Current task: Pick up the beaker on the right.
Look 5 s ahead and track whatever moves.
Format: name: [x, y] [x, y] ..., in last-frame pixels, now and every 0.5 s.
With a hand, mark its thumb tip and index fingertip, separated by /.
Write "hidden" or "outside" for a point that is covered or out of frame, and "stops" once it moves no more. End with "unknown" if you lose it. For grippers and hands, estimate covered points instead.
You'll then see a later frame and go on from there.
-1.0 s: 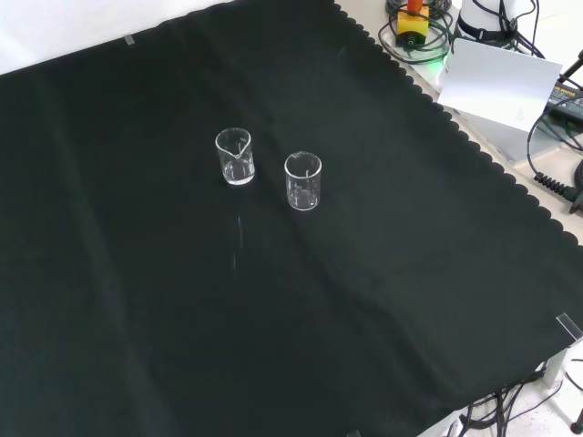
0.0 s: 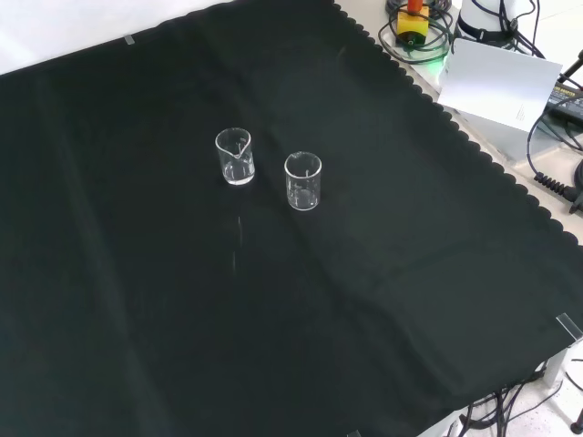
white and black five-fingered robot hand: outside outside outside [261, 57]/[208, 49] [261, 85]/[203, 80] [259, 105]/[197, 102] [260, 116]/[198, 116] [262, 125]/[201, 126] [261, 132]/[201, 133] [260, 135]/[202, 140] [262, 143]/[204, 147]

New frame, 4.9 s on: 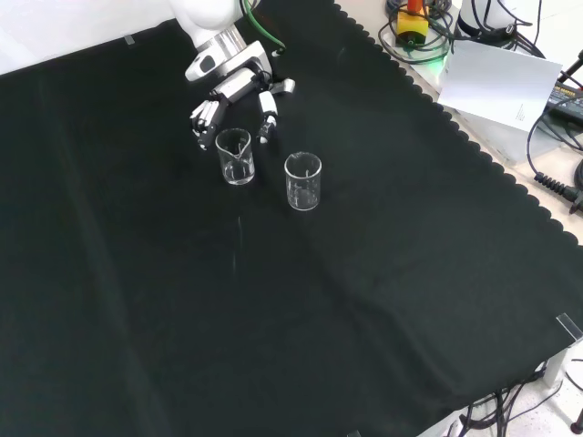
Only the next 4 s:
white and black five-fingered robot hand: [262, 142]/[204, 147] [262, 145]/[205, 149] [263, 150]/[206, 154] [262, 155]/[205, 158] [261, 163]/[211, 166] [261, 164]/[218, 165] [262, 164]/[221, 166] [263, 163]/[222, 165] [266, 157]/[218, 156]

